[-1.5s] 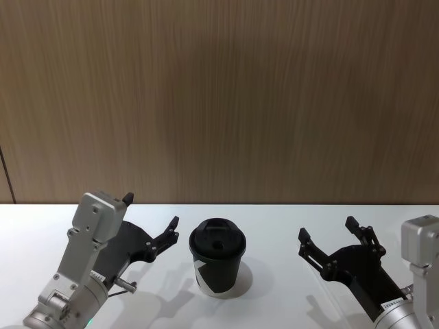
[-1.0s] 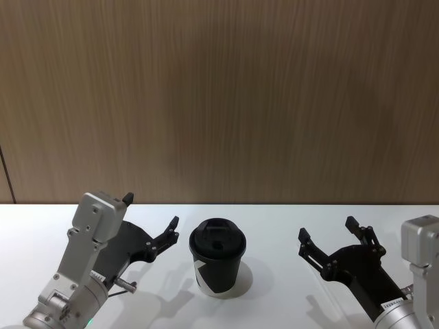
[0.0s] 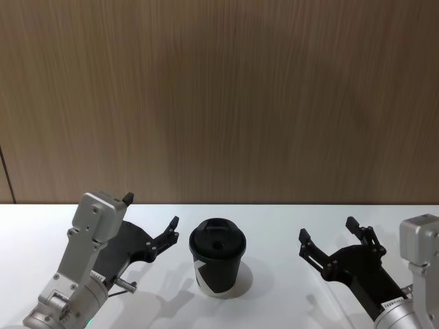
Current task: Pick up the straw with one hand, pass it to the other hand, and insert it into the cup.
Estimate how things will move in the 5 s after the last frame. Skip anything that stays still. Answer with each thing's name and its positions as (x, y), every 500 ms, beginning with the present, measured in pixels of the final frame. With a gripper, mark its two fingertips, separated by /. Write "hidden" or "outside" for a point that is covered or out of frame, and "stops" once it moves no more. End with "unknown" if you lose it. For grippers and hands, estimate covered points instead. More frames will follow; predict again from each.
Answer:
right gripper: (303, 231)/(350, 219) (305, 239)/(350, 227) (306, 246)/(350, 235) (308, 257)/(351, 247) (309, 270)/(353, 260) (307, 276)/(351, 265) (309, 276)/(352, 266) (312, 280)/(355, 271) (315, 284)/(357, 276) (318, 286)/(355, 279) (321, 288)/(351, 281)

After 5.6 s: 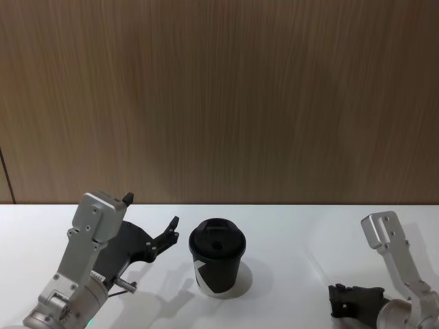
white straw: (330, 288) (330, 289) (335, 276) (337, 229) (332, 205) (320, 195) (304, 195) (288, 195) (279, 198) (274, 203) (267, 208)
left gripper: (130, 195)/(177, 218) (130, 195)/(177, 218) (130, 195)/(177, 218) (130, 195)/(177, 218) (141, 180)/(187, 208) (156, 165)/(201, 196) (162, 165)/(205, 193) (168, 166)/(209, 191) (176, 171)/(212, 191) (184, 178)/(214, 193) (191, 181)/(217, 192)
right gripper: (331, 288)/(338, 286) (332, 289)/(337, 288) (336, 273)/(340, 271) (340, 233)/(344, 231) (332, 208)/(336, 204) (322, 202)/(327, 197) (307, 203)/(311, 198) (291, 204)/(296, 198) (282, 208)/(287, 202) (278, 213)/(282, 207) (272, 218)/(276, 212)

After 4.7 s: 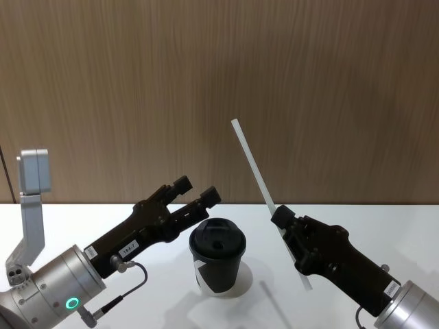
white straw: (272, 205) (265, 210) (257, 215) (250, 221) (240, 228) (235, 235) (236, 238) (227, 238) (220, 239) (209, 232) (193, 216)
left gripper: (187, 182)/(215, 194) (194, 181)/(219, 191) (201, 180)/(222, 188) (207, 179)/(226, 185) (211, 178)/(228, 183) (214, 176)/(228, 180) (216, 181)/(220, 183) (212, 184)/(214, 186) (205, 187)/(208, 189) (197, 181)/(200, 183) (184, 168)/(187, 171)
right gripper: (276, 215)/(281, 209) (269, 221)/(274, 214) (262, 226)/(267, 220) (255, 232)/(260, 226) (247, 239)/(251, 233) (242, 245)/(246, 239) (241, 246)/(246, 240) (239, 248)/(246, 239) (232, 252)/(248, 235) (225, 258)/(252, 231) (223, 260)/(253, 230)

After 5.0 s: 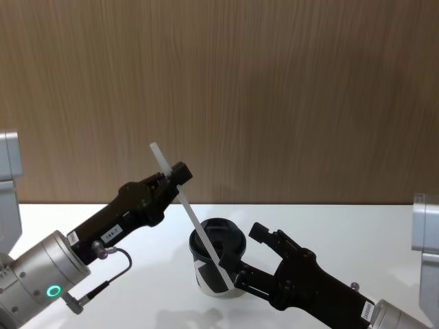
white straw: (193, 216) (186, 199) (181, 190) (180, 184) (185, 180) (190, 180) (193, 182) (195, 183) (198, 184) (201, 186) (202, 190)
left gripper: (184, 168)/(187, 171) (182, 153)/(186, 157) (179, 146)/(183, 150) (177, 142)/(181, 146) (182, 139)/(186, 143) (188, 139)/(192, 143) (191, 141)/(195, 145) (193, 143)/(198, 147) (196, 144)/(200, 148) (199, 146)/(203, 150) (200, 149)/(204, 153)

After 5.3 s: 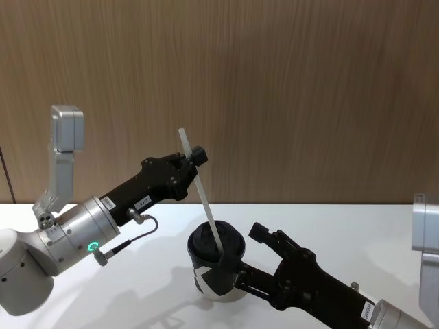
white straw: (202, 192) (204, 199) (206, 207) (213, 233) (217, 245) stops
left gripper: (200, 151)/(204, 155) (202, 156)/(207, 160) (203, 161)/(211, 165) (199, 157)/(215, 166) (189, 147)/(217, 161) (176, 139)/(208, 153) (167, 135)/(200, 149) (164, 134)/(198, 147) stops

